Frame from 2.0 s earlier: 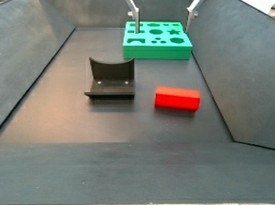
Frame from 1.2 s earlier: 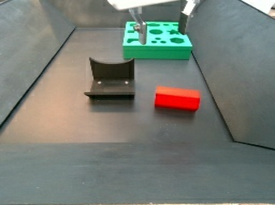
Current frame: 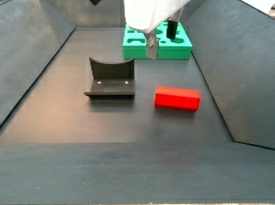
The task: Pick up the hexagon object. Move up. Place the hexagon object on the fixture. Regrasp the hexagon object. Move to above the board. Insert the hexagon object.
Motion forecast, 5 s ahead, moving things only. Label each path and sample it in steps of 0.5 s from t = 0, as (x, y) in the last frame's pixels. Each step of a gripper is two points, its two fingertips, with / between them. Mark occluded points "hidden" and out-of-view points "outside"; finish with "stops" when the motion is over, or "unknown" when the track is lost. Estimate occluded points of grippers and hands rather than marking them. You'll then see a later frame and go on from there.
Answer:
red hexagonal prism: (177, 99) (177, 99) (177, 99) (177, 99) (177, 99) (177, 99) (177, 99) (177, 100) (178, 98) (178, 94) (180, 83)
gripper: (153, 56)/(169, 39) (154, 62)/(169, 45) (155, 71)/(169, 53) (158, 87)/(173, 66) (161, 97)/(174, 76) (166, 104)/(178, 82) (166, 114)/(177, 93) (169, 110)/(174, 100) (169, 107)/(174, 98) (169, 106)/(174, 97) (171, 91)/(177, 82)

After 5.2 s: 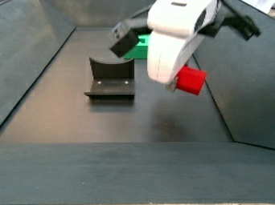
red hexagonal prism: (181, 77) (186, 53) (189, 29) (160, 36) (142, 39) (123, 38) (109, 18) (110, 19) (111, 34) (111, 61) (110, 71)
gripper: (172, 87)/(178, 78) (176, 66)/(183, 57) (177, 41)/(185, 35) (150, 45)/(162, 41) (131, 46)/(146, 45) (113, 41)/(129, 42) (101, 21)/(118, 23) (102, 19)/(118, 19) (103, 34)/(119, 33) (104, 62)/(118, 62) (95, 70)/(125, 70)

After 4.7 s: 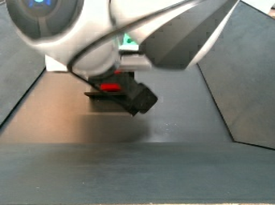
gripper: (104, 70)/(118, 70) (93, 64)/(124, 64) (89, 42)/(123, 42) (89, 14)/(124, 13) (91, 7)/(126, 4) (90, 9)/(126, 5) (90, 9)/(127, 6) (91, 8)/(129, 6) (90, 6)/(129, 4) (91, 9)/(129, 6) (96, 39)/(131, 36)

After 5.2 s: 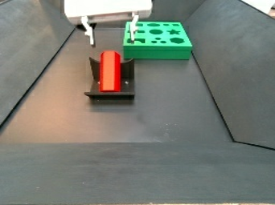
red hexagonal prism: (110, 71) (110, 71) (110, 71) (113, 68) (114, 48) (116, 23) (119, 4) hidden hidden hidden hidden
gripper: (97, 47)/(131, 44) (99, 64)/(130, 61) (98, 71)/(129, 68) (106, 66)/(121, 64) (107, 47)/(123, 47) (108, 23)/(126, 23) outside outside outside outside outside

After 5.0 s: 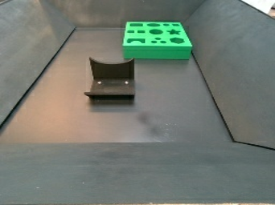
red hexagonal prism: hidden hidden hidden hidden (153, 0) (159, 4) (166, 11) (172, 18) (176, 23) (180, 26) (182, 26)
gripper: outside outside outside outside outside outside/(165, 0) (160, 7)/(171, 7) (165, 12)/(177, 14) (170, 17)/(181, 19) (174, 20)/(185, 22) (178, 20)/(189, 22)

